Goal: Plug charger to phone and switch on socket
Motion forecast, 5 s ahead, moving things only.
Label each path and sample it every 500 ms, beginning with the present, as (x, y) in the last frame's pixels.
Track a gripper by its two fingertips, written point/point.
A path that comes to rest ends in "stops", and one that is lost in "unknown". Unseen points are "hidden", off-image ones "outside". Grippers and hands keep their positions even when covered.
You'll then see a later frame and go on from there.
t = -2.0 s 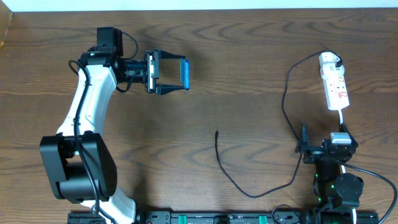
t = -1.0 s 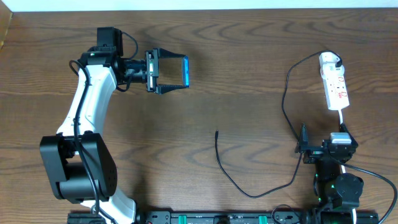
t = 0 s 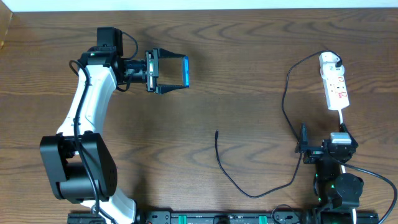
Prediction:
blue Galaxy smartphone: (186, 72) (186, 72) (186, 72) (182, 74) (178, 77) (177, 73) (176, 69) (184, 67) (187, 69) (198, 74) (215, 78)
robot's left gripper: (185, 83)/(185, 59) (185, 83)/(185, 59) (185, 83)/(185, 59) (183, 84)/(183, 61) (177, 85)/(180, 64) (175, 82)/(180, 63) (174, 76)/(179, 57) (182, 76)/(190, 58) (182, 77)/(190, 59) (195, 80)/(205, 63) (211, 84)/(222, 67)
robot's right gripper: (303, 124)/(339, 124) (303, 124)/(339, 124) (303, 124)/(339, 124) (303, 124)/(339, 124) (303, 124)/(339, 124) (303, 124)/(340, 124) (306, 121)/(342, 123) (298, 100)/(328, 104) (269, 68)/(284, 68) (238, 81)/(250, 80) (226, 90)/(243, 89)

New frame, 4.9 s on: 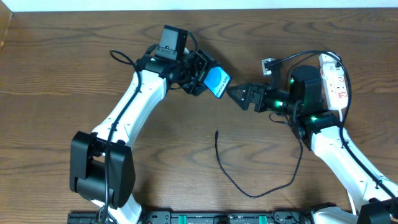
blue Galaxy smartphone: (213, 77) (225, 82) (229, 83) (232, 84) (237, 86) (238, 88) (240, 93) (249, 84) (246, 65) (237, 57) (228, 57)
robot's left gripper: (209, 83)/(219, 66) (220, 88)/(231, 71) (227, 91)/(239, 74) (228, 91)/(239, 73) (234, 95)/(246, 78) (234, 95)/(246, 78) (237, 86)/(242, 79) (224, 75)/(230, 63) (207, 61)/(213, 48) (203, 56)/(211, 31) (203, 56)/(211, 28)
robot's right gripper: (227, 90)/(243, 89) (223, 92)/(242, 91) (225, 91)/(241, 92) (227, 89)/(242, 91) (228, 90)/(240, 91) (237, 91)/(238, 91) (236, 94)/(236, 94) (248, 88)/(248, 88) (250, 68)/(250, 68) (240, 58)/(240, 58) (232, 58)/(232, 58)

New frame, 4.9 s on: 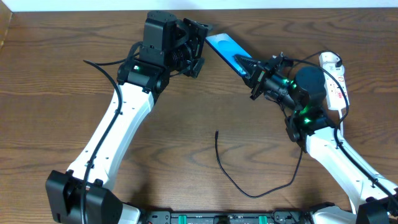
blue Galaxy smartphone: (230, 56) (220, 60) (217, 61) (217, 61) (217, 61) (217, 60) (216, 59) (202, 53) (165, 56) (158, 63) (153, 65)
robot's left gripper: (203, 56)/(211, 28) (205, 56)/(212, 28) (206, 57)/(214, 29) (208, 51)/(212, 36) (209, 47)/(211, 40) (210, 45)/(211, 43) (210, 45)/(211, 44) (194, 39)/(194, 38) (157, 40)/(157, 39) stops
robot's right gripper: (234, 58)/(234, 58) (221, 65)/(221, 65) (219, 66)/(219, 66) (218, 66)/(218, 66) (218, 66)/(218, 66) (219, 64)/(219, 64) (223, 51)/(213, 78) (222, 52)/(213, 80) (225, 58)/(222, 77) (219, 67)/(224, 79) (212, 79)/(236, 86)

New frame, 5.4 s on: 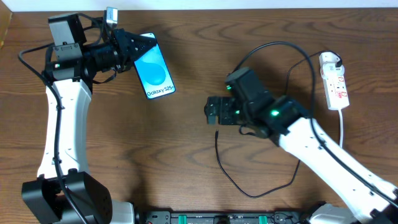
blue Galaxy smartphone: (153, 66) (153, 66) (153, 66) (153, 66) (153, 66) (153, 66) (153, 66) (153, 66) (153, 66) (153, 66) (149, 43)
black charger cable plug: (216, 134) (216, 134) hidden hidden hidden hidden hidden hidden hidden (177, 108) (168, 97)
robot's left gripper: (156, 43)/(156, 42) (156, 43)/(156, 42) (156, 43)/(156, 42) (156, 43)/(156, 42) (156, 43)/(156, 42) (156, 43)/(156, 42) (156, 43)/(156, 42) (156, 43)/(156, 42) (156, 43)/(156, 42) (156, 42)/(156, 41) (154, 16)/(154, 15)
robot's right gripper: (206, 110)/(236, 111) (203, 126)/(232, 127) (204, 139)/(231, 139) (209, 141)/(231, 142) (217, 141)/(222, 141) (215, 140)/(225, 141) (215, 139)/(225, 139) (220, 138)/(222, 138) (209, 136)/(209, 136) (178, 114)/(178, 114) (171, 104)/(171, 104)

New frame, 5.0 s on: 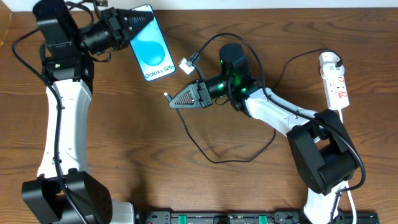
blue Galaxy smartphone: (149, 43) (130, 30) (127, 29) (138, 30) (150, 34) (153, 35) (154, 35) (155, 35) stops
black charger cable plug: (168, 97) (167, 86) (169, 82) (171, 83) (170, 82) (173, 77) stops
robot's left gripper: (154, 16)/(154, 15) (132, 1)/(132, 0) (129, 0)/outside (142, 2)/(142, 1) (154, 6)/(154, 6) (156, 7)/(156, 6) (160, 7)/(160, 7) (160, 7)/(160, 7) (160, 7)/(160, 7) (162, 8)/(162, 7) (164, 7)/(164, 7)
robot's right gripper: (171, 104)/(171, 104) (170, 95)/(170, 95) (172, 91)/(172, 91) (173, 93)/(173, 93) (173, 91)/(173, 91) (175, 86)/(175, 86) stops

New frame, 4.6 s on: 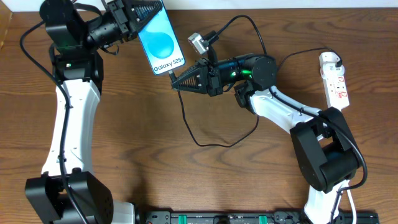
blue Galaxy smartphone: (158, 35) (159, 35) (159, 35) (159, 35) (159, 35) (159, 35) (159, 36) (159, 37) (159, 38) (156, 42) (147, 42)
black charger cable plug: (172, 75) (172, 75) (173, 75) (174, 74) (174, 73) (174, 74) (173, 74) (173, 75) (172, 77) (168, 83) (160, 83)
robot's left gripper: (164, 8)/(164, 7) (164, 7)/(164, 7) (164, 7)/(164, 7) (164, 7)/(164, 7) (164, 7)/(164, 7) (163, 10)/(164, 10) (164, 10)/(165, 10) (165, 11)/(165, 10) (166, 11)/(166, 11) (158, 16)/(158, 16) (153, 17)/(153, 17)
robot's right gripper: (174, 85)/(174, 85) (174, 85)/(174, 85) (175, 84)/(175, 84) (176, 83)/(176, 83) (176, 83)/(176, 83) (175, 83)/(175, 83) (174, 81)/(174, 81) (174, 81)/(174, 81) (173, 81)/(173, 81) (177, 72)/(172, 67) (174, 70)/(176, 74)

